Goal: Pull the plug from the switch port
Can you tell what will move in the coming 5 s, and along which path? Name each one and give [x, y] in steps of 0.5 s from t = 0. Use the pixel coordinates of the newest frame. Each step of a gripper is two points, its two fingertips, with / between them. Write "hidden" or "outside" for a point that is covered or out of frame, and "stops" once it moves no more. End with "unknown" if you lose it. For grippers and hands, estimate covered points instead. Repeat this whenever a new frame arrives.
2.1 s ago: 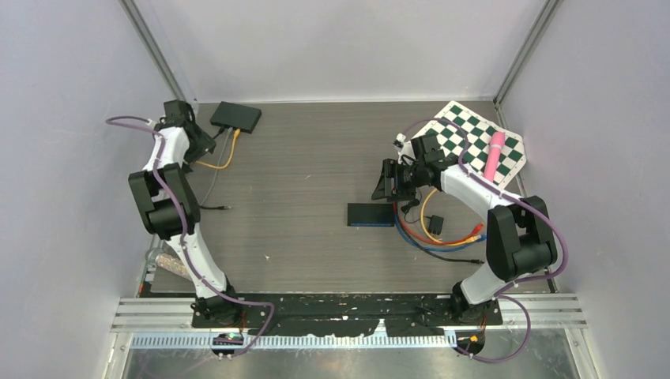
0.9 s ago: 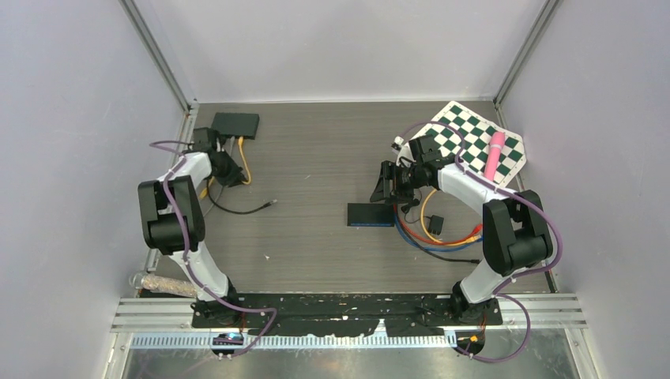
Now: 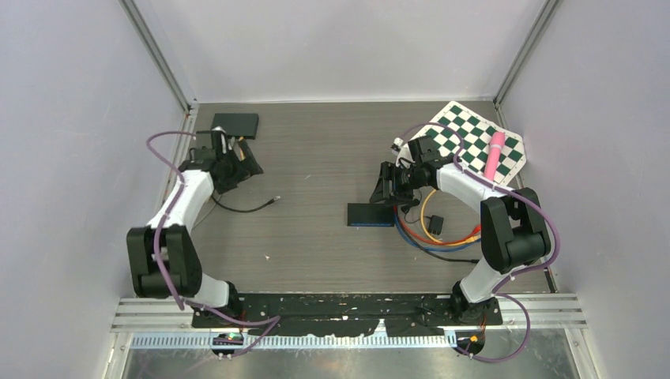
yellow ethernet cable: [231, 170] [231, 170] [231, 170] [231, 170] [231, 170] [231, 170] [231, 170] [231, 170] [233, 169] [236, 168] [249, 165]
black ethernet cable: [227, 195] [227, 195] [227, 195] [227, 195] [227, 195] [227, 195] [227, 195] [227, 195] [231, 195] [241, 195] [257, 198]
grey ethernet cable: [209, 208] [209, 208] [209, 208] [209, 208] [209, 208] [209, 208] [209, 208] [209, 208] [212, 208] [217, 208] [238, 204]
robot's left gripper: [237, 185]/[261, 171] [201, 206]/[228, 193] [202, 203]/[224, 194] [207, 206]/[225, 200] [209, 207]/[226, 204] [213, 205]/[223, 203] [216, 205]/[231, 200] [215, 208]/[231, 195] [220, 211]/[230, 195] [228, 202]/[228, 201] [265, 203]/[266, 203]

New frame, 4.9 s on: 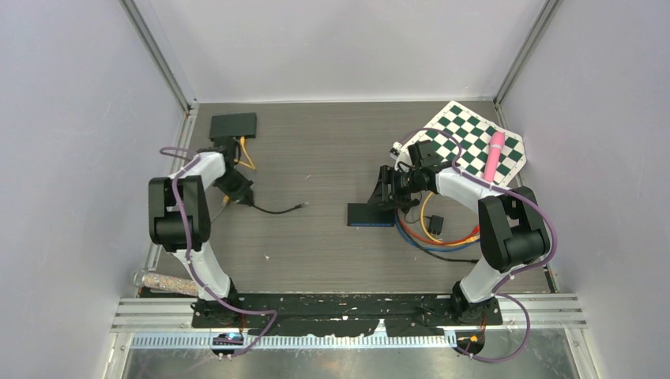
black network switch: [233, 126] [234, 139] [244, 146] [252, 153] [252, 153] [266, 166] [277, 186] [282, 198] [282, 199] [284, 202] [286, 205]
yellow ethernet cable: [239, 168] [271, 163] [281, 177] [290, 188] [290, 188] [302, 216] [301, 250] [296, 267] stops
black ethernet cable: [248, 196] [278, 204] [291, 214] [301, 222] [301, 222] [305, 243] [306, 272] [305, 288] [305, 288] stops
grey ethernet cable: [222, 207] [273, 202] [290, 211] [305, 220] [305, 220] [315, 240] [318, 273] [317, 292] [318, 293] [320, 295] [322, 298]
robot's left gripper: [251, 203]/[252, 203] [286, 217]/[287, 216] [283, 244]/[303, 235] [246, 222]/[274, 208] [229, 219]/[256, 201] [236, 215]/[261, 198] [237, 217]/[261, 200] [242, 216]/[265, 200] [248, 209]/[267, 197] [260, 213]/[272, 205] [250, 219]/[267, 207]
robot's right gripper: [368, 205]/[380, 208] [368, 205]/[381, 208] [360, 206]/[374, 209] [318, 172]/[333, 174] [298, 174]/[311, 178] [311, 209]/[311, 209] [311, 249]/[319, 247] [312, 201]/[328, 196] [301, 190]/[318, 190] [300, 200]/[309, 201] [307, 208]/[324, 205]

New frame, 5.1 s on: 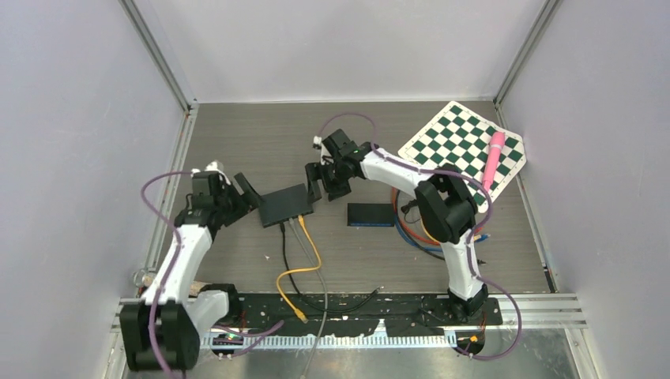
robot's left gripper: [244, 212]/[264, 200] [218, 196]/[240, 179] [237, 195]/[265, 187] [267, 177]/[292, 193] [267, 187]/[280, 212] [265, 199]/[278, 220] [269, 195]/[281, 214] [276, 197]/[288, 215] stops
robot's right gripper: [310, 202]/[329, 199] [317, 155]/[336, 154] [320, 188]/[337, 192] [308, 217]/[322, 220] [305, 215]/[319, 218] [303, 214]/[316, 218] [299, 217]/[311, 221] [298, 216]/[308, 220] stops

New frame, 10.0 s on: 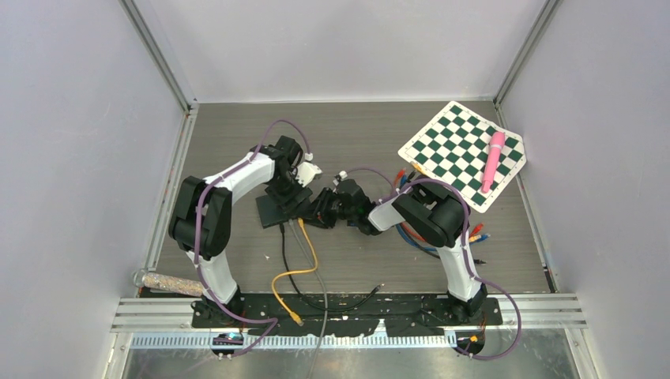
yellow ethernet cable: [294, 272] [294, 272] [294, 272] [294, 272] [293, 272] [292, 278] [306, 274] [343, 260] [348, 240] [341, 223] [345, 217]
robot's right gripper: [299, 216]/[303, 219] [299, 216]/[304, 220] [300, 217]/[303, 220] [298, 218]/[301, 221] [300, 221]/[301, 221] [301, 230]/[302, 230] [315, 217]/[316, 218] [347, 200]/[347, 199] [355, 175]/[356, 175] [340, 168]/[341, 168] [342, 172]/[357, 174]

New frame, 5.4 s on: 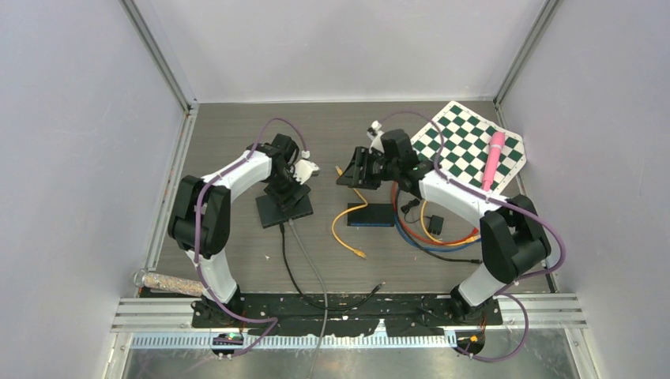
robot's left gripper: [281, 205]/[291, 216] [281, 205]/[291, 215] [276, 201]/[290, 210] [257, 212]/[281, 205] [261, 218]/[281, 208] [265, 214]/[280, 205] [266, 211]/[281, 203] [266, 211]/[281, 202] [266, 216]/[283, 207] stops
robot's right gripper: [337, 183]/[347, 185] [302, 216]/[309, 217] [297, 215]/[306, 218] [287, 212]/[298, 215] [290, 221]/[299, 225] [291, 220]/[296, 223] [292, 215]/[299, 220] [297, 217]/[298, 217] stops

